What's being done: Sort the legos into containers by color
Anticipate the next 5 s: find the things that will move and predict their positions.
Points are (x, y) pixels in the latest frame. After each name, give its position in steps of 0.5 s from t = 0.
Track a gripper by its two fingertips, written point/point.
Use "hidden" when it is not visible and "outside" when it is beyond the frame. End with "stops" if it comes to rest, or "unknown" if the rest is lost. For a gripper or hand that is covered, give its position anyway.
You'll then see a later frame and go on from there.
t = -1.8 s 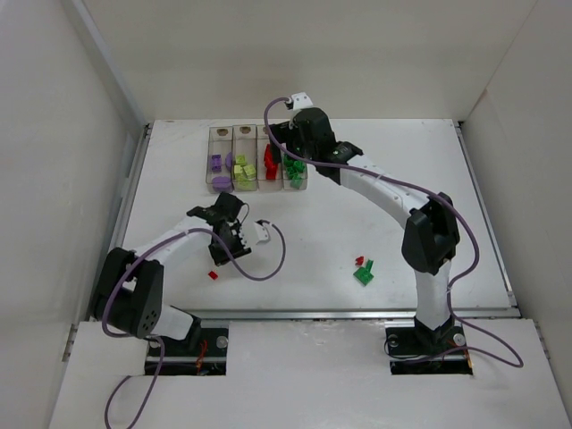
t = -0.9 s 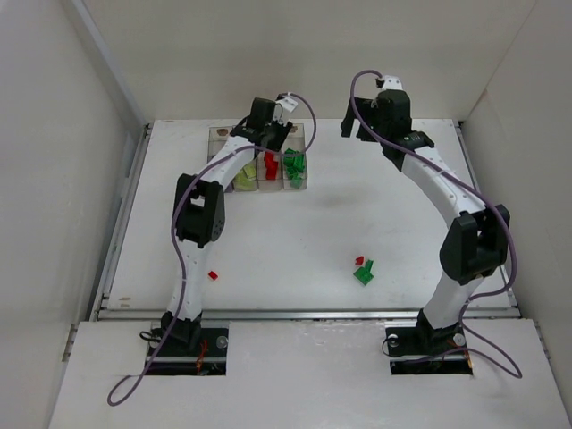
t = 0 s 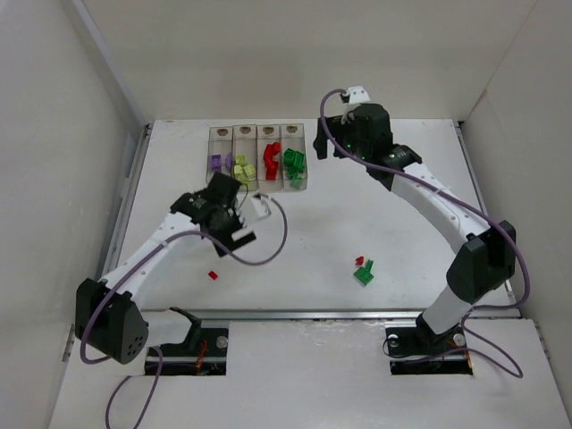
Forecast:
small red lego brick: (213, 275) hidden hidden hidden hidden hidden hidden hidden (264, 140) stops
robot's left gripper: (213, 216)/(227, 247) (206, 256)/(208, 285) (216, 257)/(216, 276) (216, 257)/(216, 276) (214, 263)/(214, 267) (252, 159)/(255, 161) (263, 139)/(269, 141) (244, 135)/(270, 145) (220, 151)/(250, 158) (211, 153)/(242, 159) (190, 141)/(223, 148)
robot's right gripper: (316, 142)/(346, 136) (304, 150)/(334, 143) (306, 152)/(336, 145) (306, 152)/(337, 145) (307, 151)/(337, 144) (334, 138)/(364, 136) (345, 140)/(374, 140) (349, 150)/(380, 150) (346, 235)/(372, 235) (349, 255)/(363, 255) (350, 255)/(369, 254)

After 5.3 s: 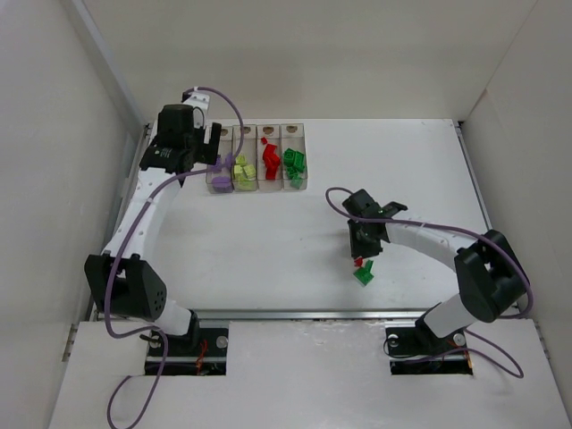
small red lego wedge: (358, 262) (342, 243) hidden (272, 150) (272, 183) stops
small narrow green lego: (369, 265) (369, 265) (369, 265) (369, 265) (369, 265) (369, 265) (361, 251) hidden hidden hidden hidden
robot's left gripper: (173, 144)/(208, 151) (167, 145)/(202, 151) (160, 152)/(196, 157) (157, 154)/(194, 159) (158, 155)/(194, 158) (161, 155)/(197, 159) (161, 154)/(197, 158) (178, 168)/(211, 175) (176, 168)/(210, 175) (177, 168)/(210, 175) (183, 170)/(215, 177)
robot's right gripper: (355, 257)/(362, 257) (342, 238)/(342, 238) (276, 144)/(276, 144) (259, 150)/(284, 146) (339, 200)/(368, 203) (359, 256)/(378, 261) (365, 258)/(369, 259) (306, 149)/(310, 149) (284, 150)/(310, 148) (329, 204)/(359, 198) (342, 271)/(370, 260)

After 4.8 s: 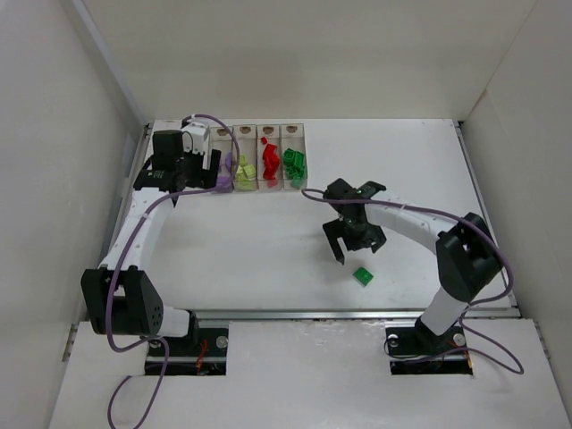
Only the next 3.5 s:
square green lego brick: (363, 276) (360, 277) hidden hidden hidden (293, 140) stops
robot's left gripper: (182, 170)/(214, 177) (183, 170)/(215, 177) (183, 170)/(215, 177) (175, 167)/(209, 174) (174, 171)/(207, 178) (174, 171)/(207, 178) (148, 169)/(185, 171) (75, 192)/(111, 177)
robot's right gripper: (344, 262)/(373, 252) (351, 286)/(370, 280) (329, 246)/(339, 242) (275, 140)/(285, 139) (280, 136)/(306, 136) (308, 103)/(337, 105) (445, 113)/(472, 132) (457, 121)/(487, 141)

